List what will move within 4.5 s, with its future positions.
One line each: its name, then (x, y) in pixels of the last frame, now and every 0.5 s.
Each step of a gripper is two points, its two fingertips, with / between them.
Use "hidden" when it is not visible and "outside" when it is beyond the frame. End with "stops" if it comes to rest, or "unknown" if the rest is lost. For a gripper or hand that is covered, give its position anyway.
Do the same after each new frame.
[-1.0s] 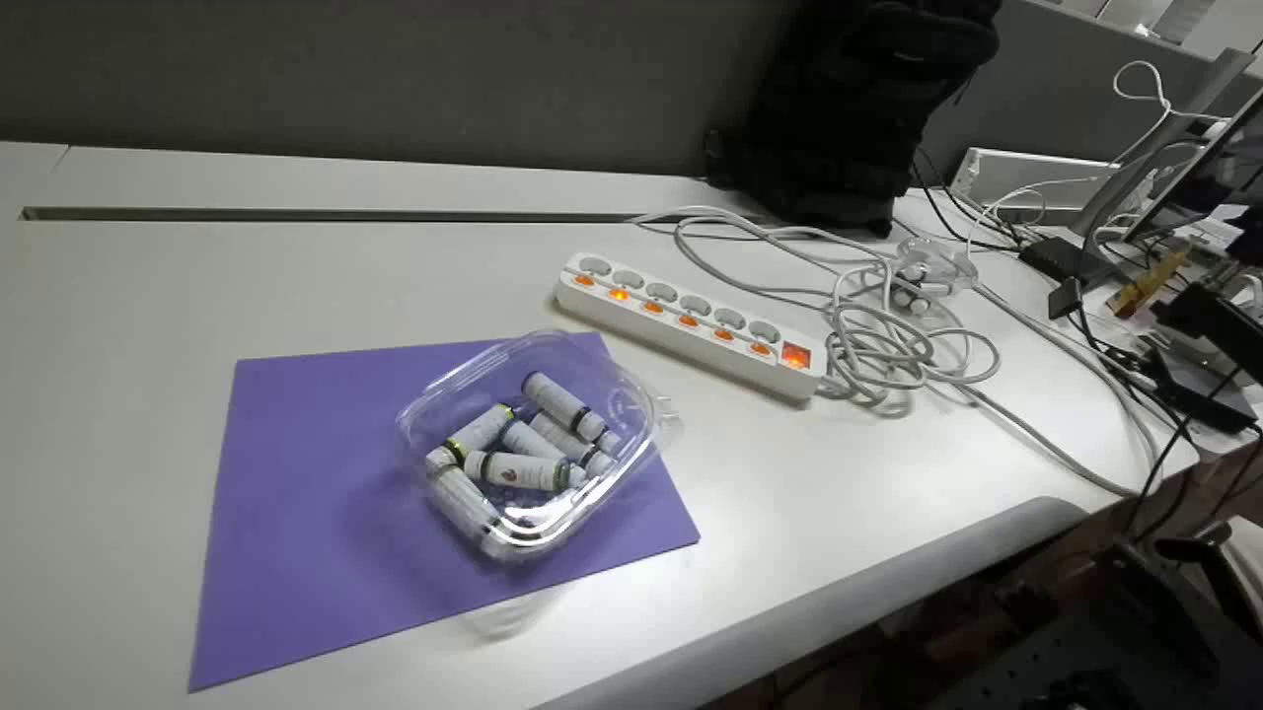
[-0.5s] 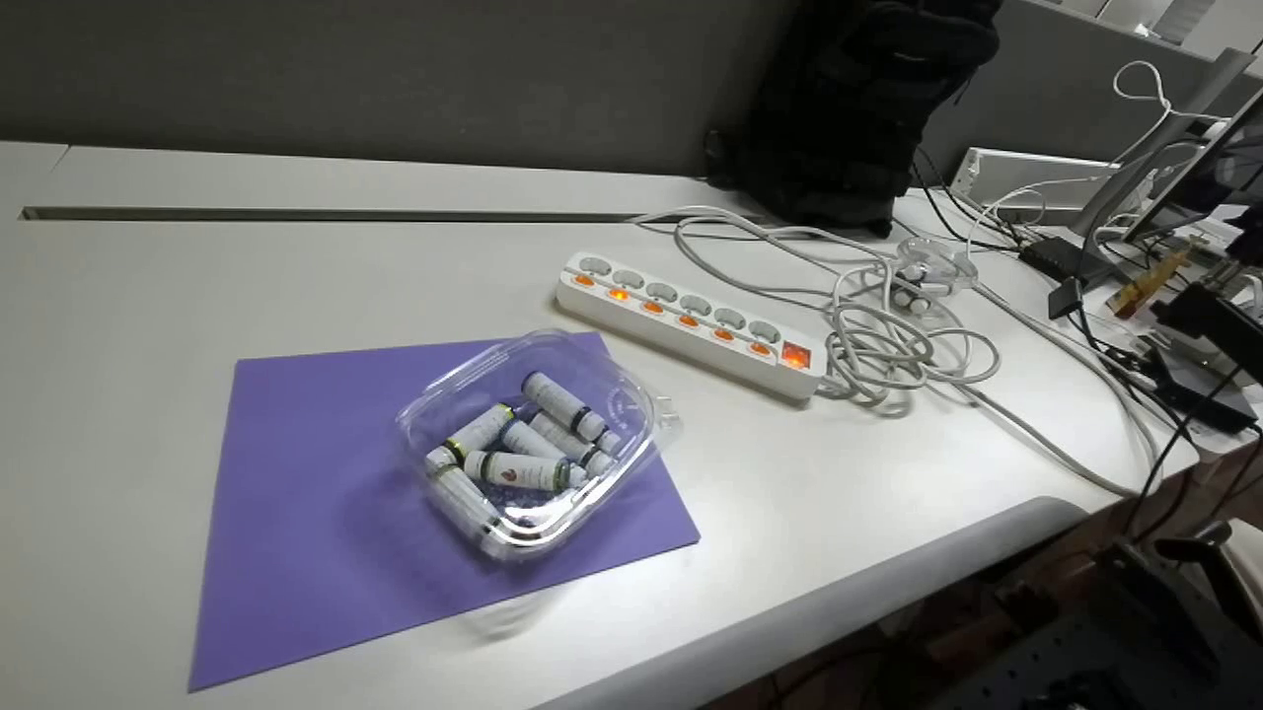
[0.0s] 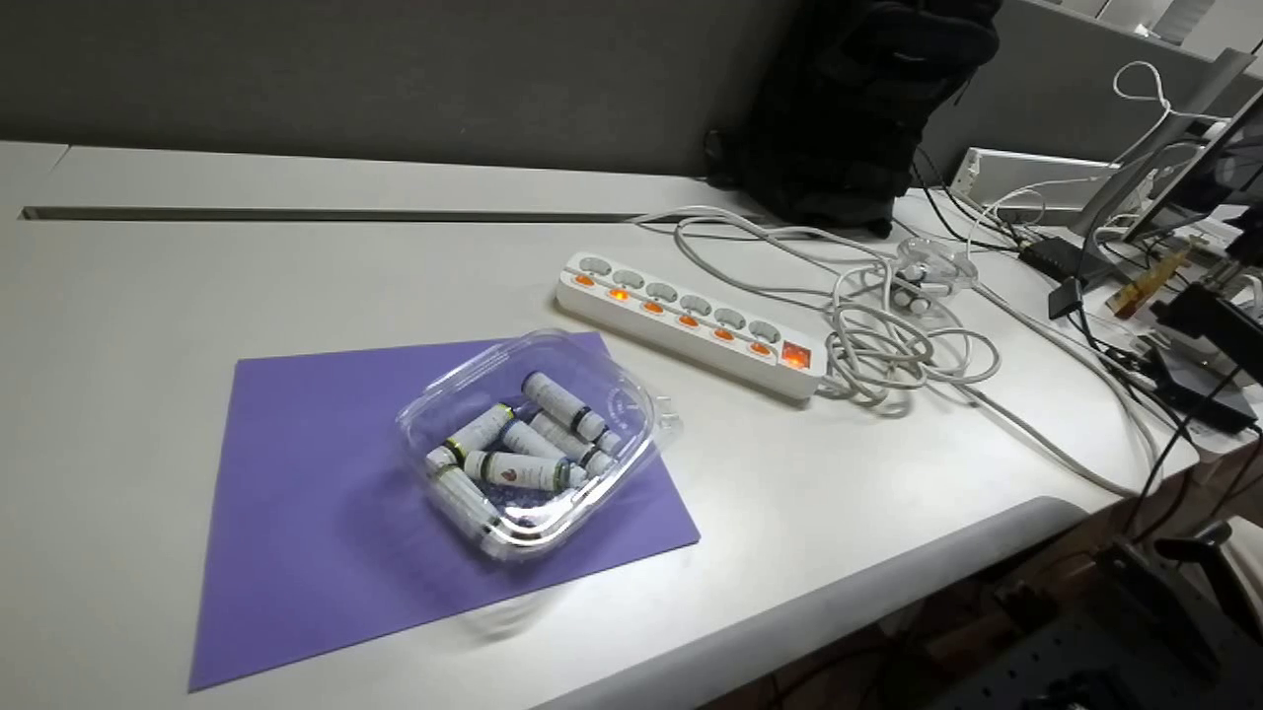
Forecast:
robot gripper: outside outside outside (714, 181)/(722, 183) (710, 183)/(718, 185) (695, 204)/(703, 206) (676, 233)/(684, 235) (661, 256)/(668, 258) (646, 276)/(654, 278) (632, 295)/(640, 297)

